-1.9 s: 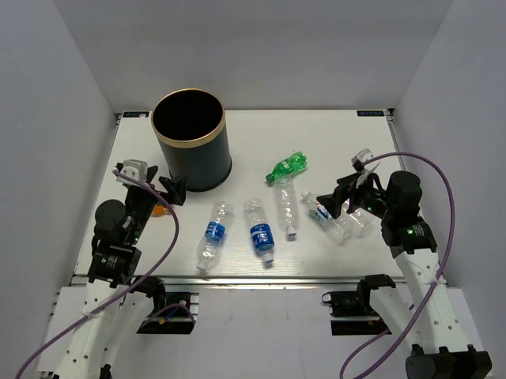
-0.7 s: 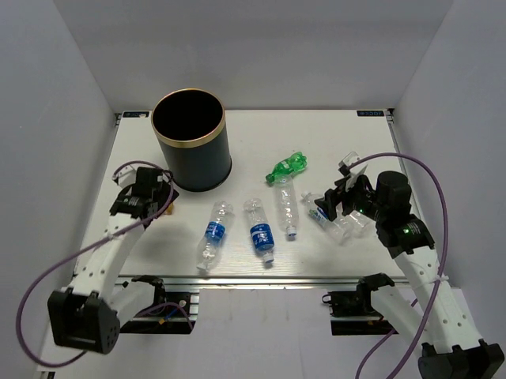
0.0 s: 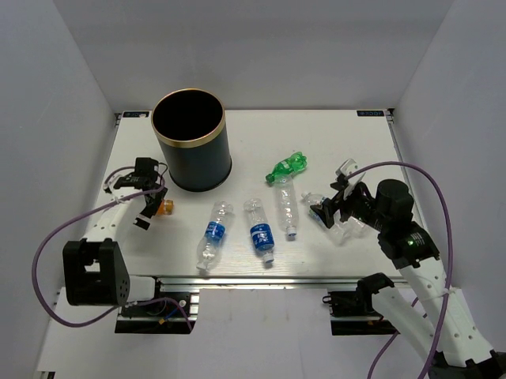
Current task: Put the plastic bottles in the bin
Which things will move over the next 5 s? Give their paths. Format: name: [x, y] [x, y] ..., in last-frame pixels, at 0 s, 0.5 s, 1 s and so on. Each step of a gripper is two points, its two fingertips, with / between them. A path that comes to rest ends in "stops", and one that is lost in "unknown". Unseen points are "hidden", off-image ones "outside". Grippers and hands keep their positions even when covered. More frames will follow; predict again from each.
small orange bottle: [155, 208] [155, 208] [154, 209] [155, 179] [163, 117] [172, 98] hidden hidden hidden hidden hidden
robot's left gripper: [145, 224]/[158, 201] [144, 218]/[154, 196] [145, 218]/[152, 204] [138, 181]/[149, 166] [154, 109]/[168, 101] [161, 93]/[176, 86] [166, 99]/[189, 90] [139, 141]/[168, 138] [132, 197]/[162, 193] [122, 202]/[152, 197] [120, 203]/[150, 198]
robot's right gripper: [311, 205]/[330, 185] [307, 207]/[326, 187] [306, 207]/[325, 187] [314, 198]/[314, 198] [310, 200]/[310, 200] [306, 203]/[308, 200] [293, 219]/[305, 195] [281, 230]/[269, 212] [242, 227]/[222, 212] [223, 229]/[202, 217] [218, 234]/[203, 227]

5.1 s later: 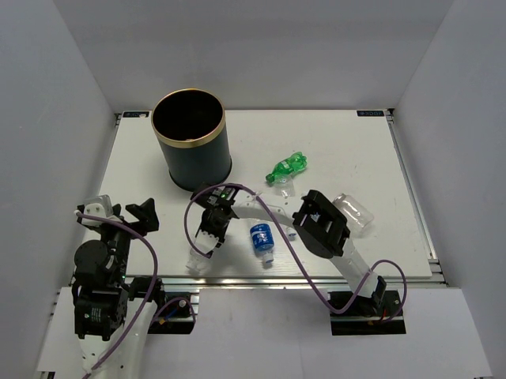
clear bottle with blue label: [208, 238] [190, 201] [187, 123] [171, 101] [179, 119] [188, 140] [183, 139] stops
clear bottle with blue label: [259, 231] [259, 231] [259, 231] [259, 231] [259, 231] [259, 231] [259, 231] [259, 231] [259, 231] [259, 217] [245, 150]
robot's left gripper: [119, 203]/[150, 198] [114, 206]/[145, 199] [112, 208]/[143, 201] [112, 208]/[144, 201] [124, 201]/[155, 200] [184, 186]/[196, 189] [221, 193]/[236, 195] [235, 212]/[256, 211] [245, 224]/[269, 223] [255, 226]/[264, 226] [239, 135]/[257, 133]
robot's right gripper: [214, 232]/[206, 228] [199, 198]/[192, 185] [202, 124]/[202, 108] [176, 101]/[179, 86] [178, 114]/[185, 88] [261, 64]/[262, 63] [295, 181]/[314, 165] [314, 163]/[340, 153] [317, 165]/[343, 156] [319, 167]/[344, 158] [321, 172]/[326, 170]

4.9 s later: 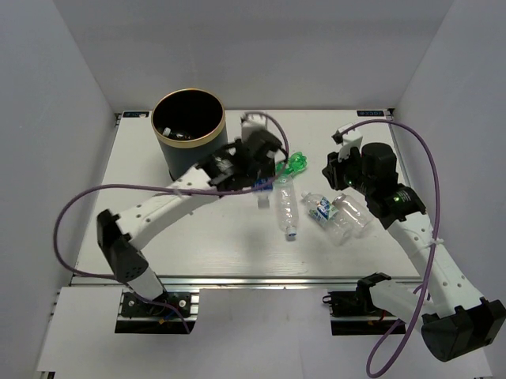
clear bottle with blue label: [261, 171] [193, 77] hidden hidden hidden hidden hidden hidden hidden hidden hidden
clear unlabeled bottle: [287, 208] [287, 208] [287, 208] [287, 208] [286, 207] [286, 201] [252, 135] [212, 103] [187, 103] [188, 122] [187, 126]
robot's left gripper: [252, 164]/[268, 164] [177, 84]/[194, 78] [162, 96]/[187, 90] [169, 112]/[199, 106] [186, 172]/[211, 179] [184, 180]/[209, 191] [176, 182]/[202, 192] [156, 182]/[184, 189] [153, 181]/[182, 187] [182, 179]/[208, 190] [253, 157]/[266, 165]
robot's right gripper: [323, 170]/[328, 168] [313, 181]/[317, 177] [298, 194]/[316, 176] [285, 206]/[302, 193] [277, 206]/[295, 194] [278, 207]/[288, 200] [243, 146]/[252, 132] [199, 108]/[205, 89] [180, 114]/[186, 92] [191, 99]/[204, 73] [309, 132]/[312, 130]

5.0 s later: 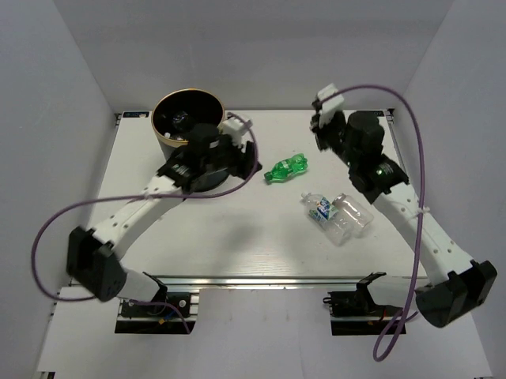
green bottle: [286, 168] [286, 168] [286, 166] [285, 165] [270, 144] [220, 80] hidden hidden hidden hidden hidden
robot's left gripper: [247, 158]/[261, 167] [272, 151]/[292, 162] [274, 156]/[292, 168] [275, 164]/[287, 172] [273, 148]/[288, 157] [204, 85]/[228, 85] [176, 113]/[199, 110] [178, 99]/[208, 96] [212, 169]/[233, 182] [210, 182]/[229, 200] [210, 183]/[228, 201]
robot's right gripper: [310, 122]/[311, 121] [322, 180]/[348, 167] [324, 189]/[349, 177] [324, 189]/[349, 177] [329, 190]/[343, 183] [329, 191]/[339, 186] [321, 197]/[342, 185] [316, 205]/[335, 190] [315, 216]/[333, 201] [314, 214]/[330, 201] [311, 213]/[323, 201]

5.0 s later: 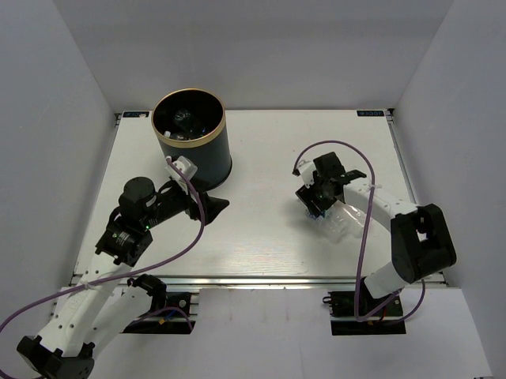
clear bottle with blue-green label: [324, 216] [316, 213] [280, 154] [233, 106] [210, 106] [201, 119] [201, 114] stops
clear jar with silver lid: [353, 214] [353, 214] [353, 214] [353, 214] [353, 214] [353, 214] [353, 214] [353, 214] [351, 213] [350, 206] [307, 159]
robot's left gripper: [210, 183]/[228, 201] [210, 184]/[228, 203] [188, 184]/[210, 205] [161, 182]/[189, 198] [155, 184]/[184, 198] [157, 183]/[185, 198] [211, 177]/[214, 178] [223, 176]/[240, 187] [220, 179]/[237, 190] [219, 179]/[236, 190] [200, 175]/[220, 191]
robot's right gripper: [311, 213]/[323, 201] [308, 220]/[317, 210] [269, 138]/[277, 122] [224, 118]/[227, 98] [189, 107]/[190, 88] [183, 112]/[190, 83] [283, 77]/[294, 67] [332, 189]/[351, 172] [339, 215]/[356, 198] [341, 219]/[354, 205] [306, 147]/[318, 130]

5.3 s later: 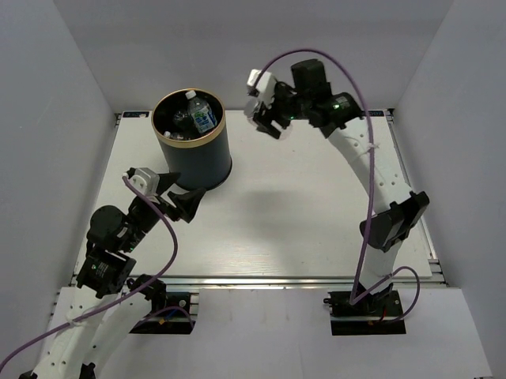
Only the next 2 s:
clear jar with silver lid: [267, 118] [214, 105] [198, 114] [183, 123] [184, 123]
robot's left gripper: [181, 172]/[205, 187] [176, 171]/[201, 184] [163, 174]/[190, 185] [164, 173]/[193, 184] [197, 174]/[219, 191]
robot's right gripper: [258, 127]/[267, 104] [207, 118]/[212, 93] [182, 114]/[187, 89] [188, 106]/[197, 78] [276, 170]/[296, 144]

